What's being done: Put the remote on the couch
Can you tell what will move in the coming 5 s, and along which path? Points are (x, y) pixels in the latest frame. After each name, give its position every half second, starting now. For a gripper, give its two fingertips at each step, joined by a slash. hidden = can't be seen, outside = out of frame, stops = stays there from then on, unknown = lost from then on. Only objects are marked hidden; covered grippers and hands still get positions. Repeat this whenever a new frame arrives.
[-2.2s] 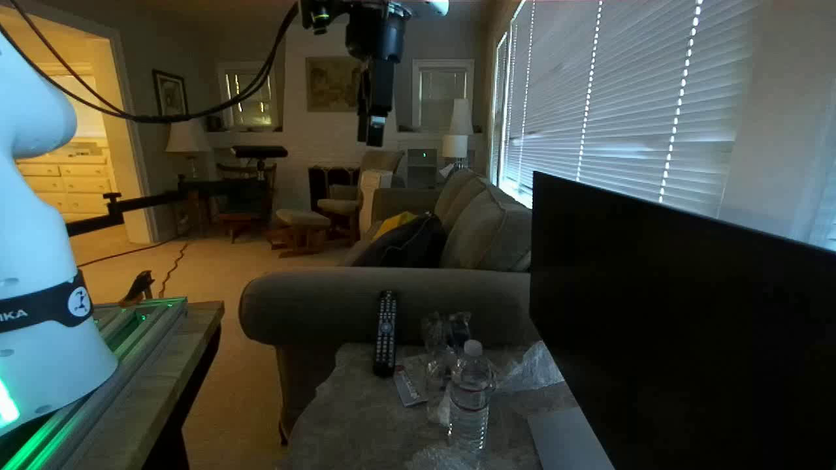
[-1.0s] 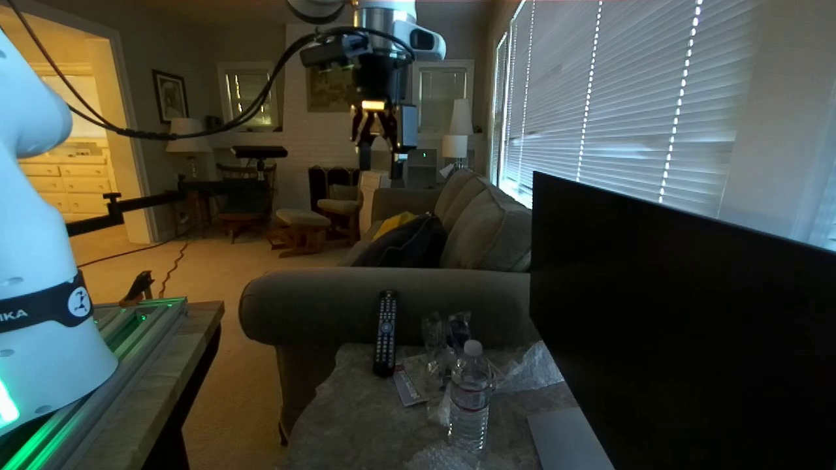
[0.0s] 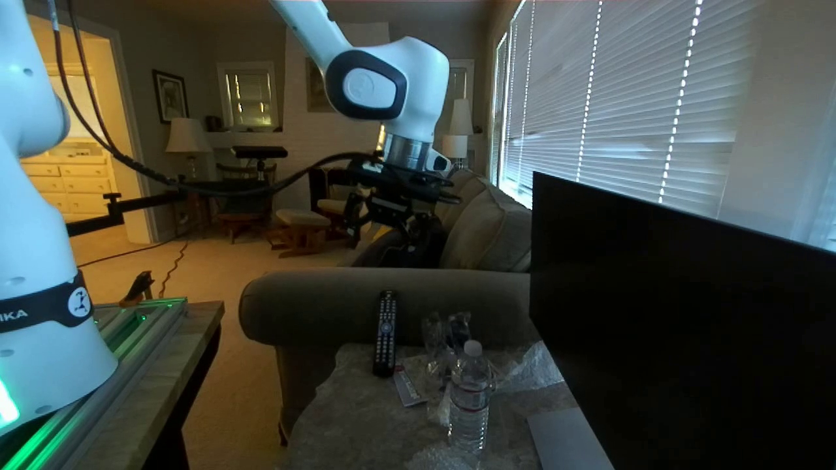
gripper: (402, 261)/(357, 249) (403, 272)/(361, 259) (404, 272)/(362, 259) (404, 271)/(363, 259) (410, 281)/(371, 271) (405, 301)/(367, 289) (405, 303)/(368, 292) (407, 312)/(370, 303) (400, 319)/(364, 312) stops

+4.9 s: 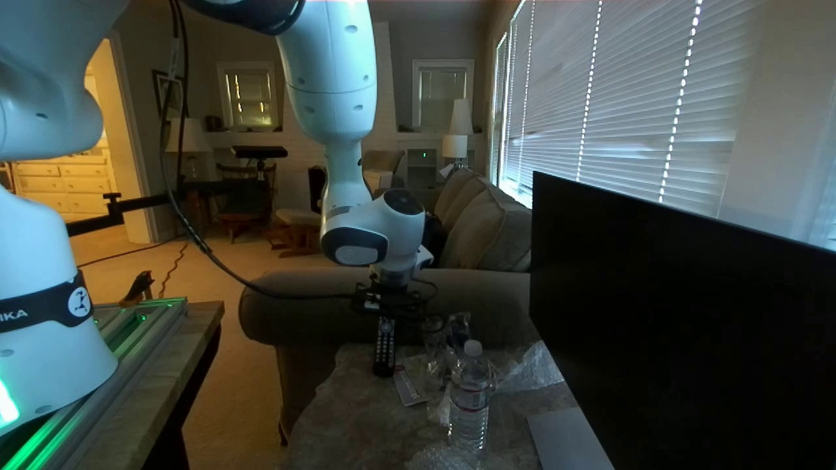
black remote control: (385, 334) (385, 334) (385, 334) (385, 334) (385, 334) (385, 334) (385, 334) (385, 335) (379, 312) (373, 287) (363, 266)
gripper: (402, 323)/(365, 318) (400, 324)/(365, 319) (402, 322)/(367, 318) (401, 322)/(365, 318) (400, 325)/(365, 321) (403, 325)/(367, 323) (398, 328)/(377, 327) (397, 328)/(377, 327) (389, 315)/(370, 312) (384, 287)/(365, 281) (379, 263)/(362, 254)

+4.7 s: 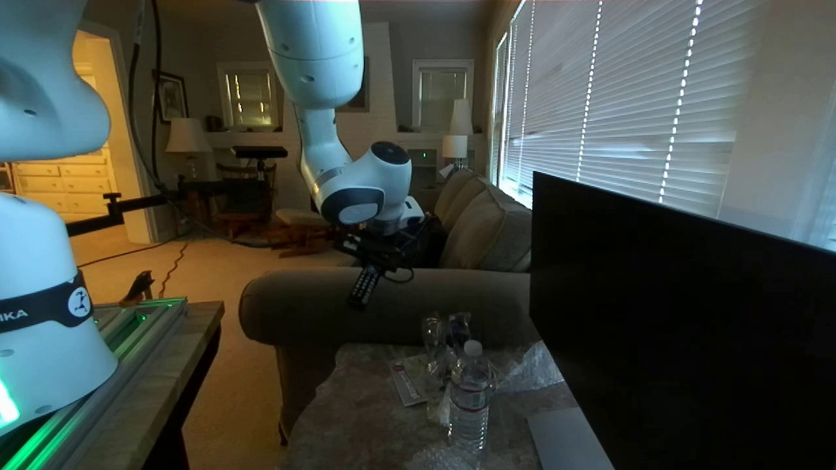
black remote control: (370, 275) (358, 258) (359, 256) (363, 255) (364, 253) (364, 252) (360, 253) (350, 248) (344, 247) (345, 252) (346, 259)
gripper: (383, 274)/(366, 267) (371, 254)/(355, 246) (371, 254)/(355, 246) (380, 256)/(367, 246) (377, 254)/(368, 244) (367, 253)/(361, 244) (367, 256)/(362, 246) (353, 254)/(351, 244) (347, 250)/(349, 241) (346, 259)/(349, 249) (347, 267)/(351, 258)

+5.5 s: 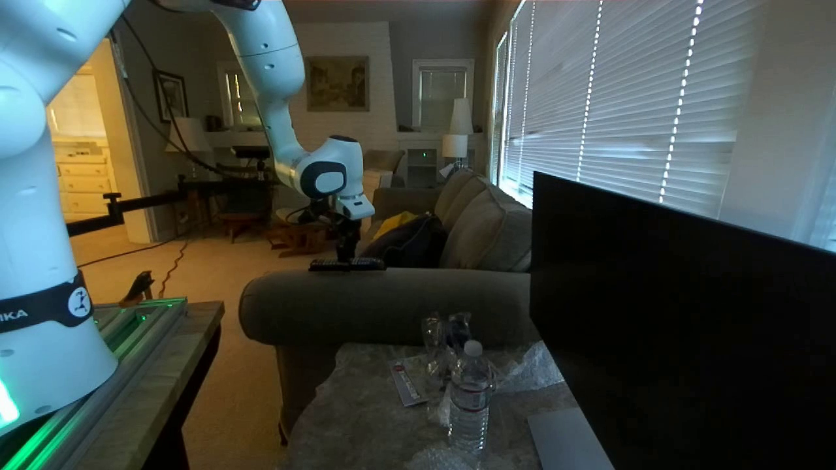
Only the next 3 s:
gripper: (348, 270)/(352, 261) (347, 271)/(351, 262) (346, 270)/(351, 257) (344, 260)/(348, 245) (346, 248)/(342, 237) (349, 232)/(340, 221) (338, 225)/(322, 213)

